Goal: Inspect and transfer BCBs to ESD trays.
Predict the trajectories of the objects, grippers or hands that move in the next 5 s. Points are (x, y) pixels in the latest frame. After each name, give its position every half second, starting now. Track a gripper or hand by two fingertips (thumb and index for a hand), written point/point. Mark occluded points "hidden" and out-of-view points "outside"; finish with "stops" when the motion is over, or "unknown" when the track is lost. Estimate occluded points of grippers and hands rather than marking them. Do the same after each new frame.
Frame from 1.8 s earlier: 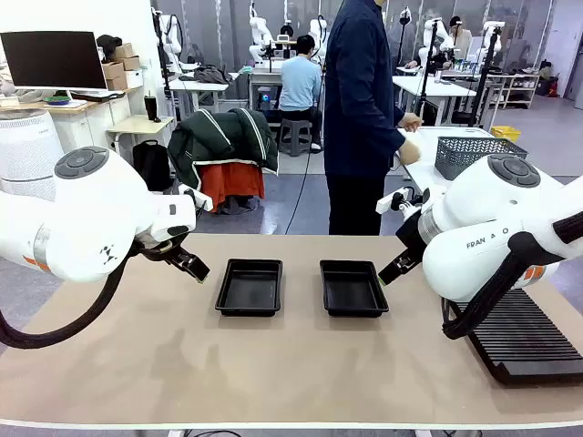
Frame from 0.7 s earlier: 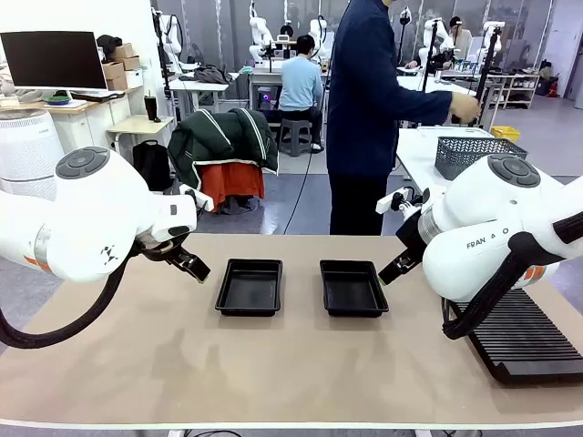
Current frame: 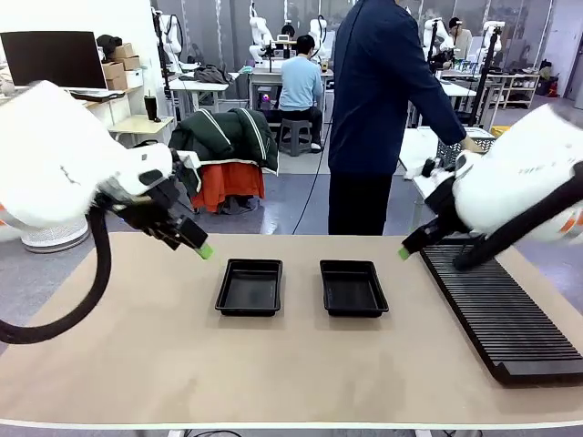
green circuit board: hidden hidden hidden hidden (439, 97) (429, 105) (421, 109) (424, 108) (449, 104) (453, 96) (453, 94)
hand on the left: (480, 147)/(477, 155) (479, 148)/(477, 156) (492, 104)/(493, 114) (473, 95)/(471, 102) (458, 87)/(454, 93) (443, 98)/(441, 105) (426, 106)/(428, 115) (425, 106)/(430, 114) (444, 101)/(447, 108) (458, 95)/(463, 100) (458, 93)/(463, 98)
hand on the right: outside outside outside outside (435, 92)/(458, 76) (442, 84)/(464, 66) (444, 83)/(467, 64) (445, 84)/(467, 66) (445, 98)/(455, 96) (441, 93)/(448, 91) (441, 92)/(449, 90)
robot's left gripper: (209, 256)/(180, 246) (168, 220)/(140, 220) (128, 159)/(103, 176) (116, 140)/(91, 163) (115, 140)/(90, 163) (111, 140)/(85, 164) (95, 125)/(64, 153) (100, 105)/(64, 137) (87, 94)/(46, 127) (81, 91)/(36, 123) (81, 87)/(29, 116)
robot's right gripper: (429, 242)/(402, 255) (474, 204)/(452, 208) (518, 192)/(502, 181) (550, 185)/(531, 162) (553, 181)/(531, 156) (566, 176)/(540, 149) outside/(560, 132) outside/(566, 111) outside/(575, 105) outside/(581, 99) outside/(581, 100)

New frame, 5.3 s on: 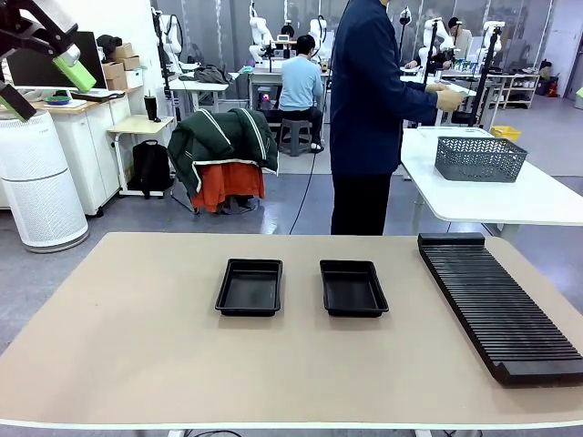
green circuit board: (453, 93) (453, 98) (454, 96) (457, 89) (460, 85) (462, 83) (428, 103) (401, 133) (474, 195) (491, 248) (489, 278)
hand on the left: (458, 92)/(464, 96) (456, 94)/(460, 102) (461, 90)/(461, 100) (464, 88)/(461, 93) (465, 87)/(462, 91) (467, 86)/(464, 90) (427, 97)/(428, 110) (385, 131)/(388, 154) (328, 184)/(324, 194) (318, 197)/(315, 204) (318, 201)/(316, 208)
hand on the right: (441, 91)/(449, 89) outside outside outside outside outside (418, 102)/(424, 106) (405, 124)/(408, 131) (476, 181)/(484, 190) (494, 236)/(501, 243) (486, 251)/(493, 256)
robot's left gripper: (87, 87)/(33, 113) (97, 75)/(40, 98) (98, 73)/(41, 95) (98, 73)/(42, 95) (98, 73)/(42, 95) (98, 73)/(42, 95) (106, 72)/(51, 94) (136, 51)/(85, 74) stops

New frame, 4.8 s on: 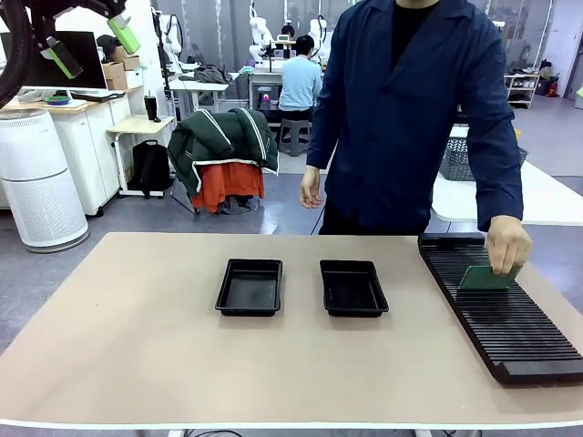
hand on the left: (320, 198)/(318, 205) (315, 205)/(312, 212) (312, 211)/(309, 218) (320, 212)/(316, 218) (328, 212)/(323, 219) (313, 221)/(307, 229) (300, 230)/(294, 238) (327, 227)/(322, 236) (332, 226)/(324, 232) (326, 215)/(322, 222) (398, 203)/(393, 210)
hand on the right: (494, 267)/(499, 272) (476, 227)/(484, 231) (455, 195)/(466, 198) (426, 189)/(433, 193) (397, 183)/(400, 189) outside (401, 218)/(405, 223) (419, 186)/(427, 183) (412, 177)/(418, 178) (412, 177)/(418, 178) (426, 149)/(433, 149)
robot's right gripper: outside/(581, 99) outside/(581, 99) outside/(581, 99) outside/(581, 99) (578, 130)/(546, 125) (520, 167)/(499, 182) (492, 200)/(482, 228) (481, 213)/(481, 247) (483, 240)/(489, 273) (491, 250)/(502, 282) (489, 257)/(501, 289)

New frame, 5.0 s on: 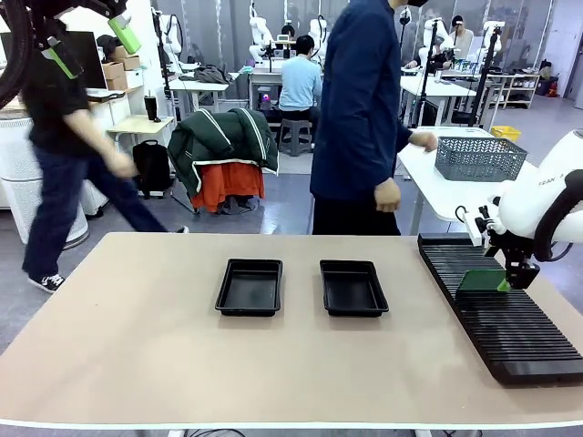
green circuit board: (487, 280) (487, 280) (487, 280) (487, 280) (487, 280) (487, 280) (487, 280) (505, 265) (550, 223) (572, 191) (574, 190)
hand on the left: (398, 203)/(393, 210) (419, 189)/(412, 198) (398, 182)/(392, 189) (420, 155)/(419, 164) (460, 94)/(462, 102) (461, 88)/(463, 95) (462, 81)/(465, 89) (471, 74)/(476, 81) (468, 75)/(472, 83) (449, 84)/(451, 91) (434, 110)/(432, 119)
hand on the right: (426, 149)/(433, 149) (471, 152)/(479, 154) (470, 152)/(477, 154) (472, 130)/(489, 126) (457, 92)/(469, 93) outside outside outside outside (448, 99)/(459, 94) (449, 111)/(462, 108)
robot's right gripper: (489, 257)/(501, 289) (487, 265)/(499, 292) (489, 271)/(497, 290) (491, 276)/(495, 286) (492, 278)/(493, 281) (493, 278)/(493, 278) (492, 278)/(492, 278) (511, 262)/(511, 262) (561, 217)/(562, 218) outside outside

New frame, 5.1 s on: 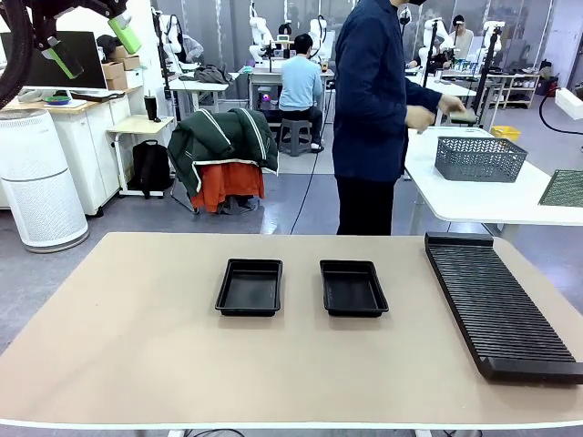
green circuit board: (574, 189) (572, 189) (569, 189) (476, 216) (381, 230) (319, 237) (291, 250) (262, 263) (249, 274) (246, 282) (244, 285)
hand on the left: (431, 116)/(428, 125) (423, 132)/(419, 139) (415, 147)/(410, 153) (405, 156)/(400, 162) (397, 167)/(392, 174) outside outside (398, 161)/(392, 168) outside outside outside
hand on the right: (449, 113)/(463, 111) (447, 126)/(458, 125) (445, 139)/(454, 139) (443, 122)/(454, 118) outside outside outside outside outside outside outside
robot's right gripper: outside outside (575, 187)/(576, 187) (477, 214)/(477, 214) (383, 229)/(382, 229) (321, 232)/(320, 232) (279, 246)/(278, 245) (258, 262)/(258, 261) (253, 275)/(253, 275) (251, 279)/(250, 278) (249, 281)/(249, 280)

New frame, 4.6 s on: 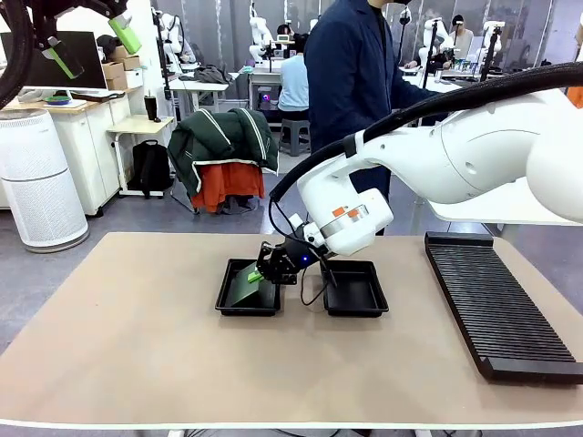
robot's left gripper: (134, 51)/(82, 73) (134, 51)/(82, 73) (134, 51)/(82, 73) (134, 51)/(82, 73) (134, 51)/(82, 73) (134, 51)/(82, 73) (134, 51)/(82, 73) (134, 51)/(82, 73) (134, 51)/(82, 73) (151, 101)/(101, 119) (201, 178)/(155, 191)
robot's right gripper: (251, 279)/(250, 278) (248, 282)/(247, 281) (251, 279)/(245, 273) (265, 281)/(250, 273) (284, 272)/(260, 265) (298, 262)/(266, 256) (298, 263)/(266, 256) (298, 262)/(266, 256) (298, 262)/(266, 256) (304, 249)/(272, 240) (344, 225)/(314, 205)

